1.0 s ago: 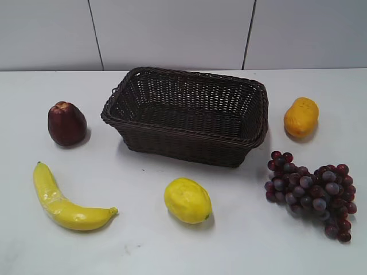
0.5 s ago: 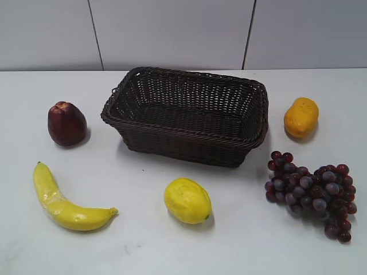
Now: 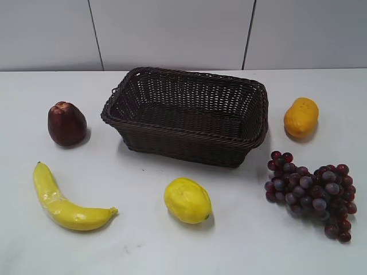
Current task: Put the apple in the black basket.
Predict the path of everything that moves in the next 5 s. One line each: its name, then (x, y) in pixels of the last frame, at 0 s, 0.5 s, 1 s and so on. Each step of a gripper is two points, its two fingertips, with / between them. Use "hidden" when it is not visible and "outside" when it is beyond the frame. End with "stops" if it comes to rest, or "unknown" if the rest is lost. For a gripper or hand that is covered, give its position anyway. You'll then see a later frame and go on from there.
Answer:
dark red apple: (67, 124) (67, 124) (67, 124) (67, 124) (68, 120) (113, 39) (180, 86) (183, 112) (180, 113) stops
robot's left gripper: outside outside (17, 75)/(49, 77) (55, 110)/(82, 116) (59, 112)/(83, 117) (99, 13)/(125, 20) (181, 76)/(204, 87) (180, 100)/(205, 113) (132, 11)/(164, 20) outside/(31, 27) outside

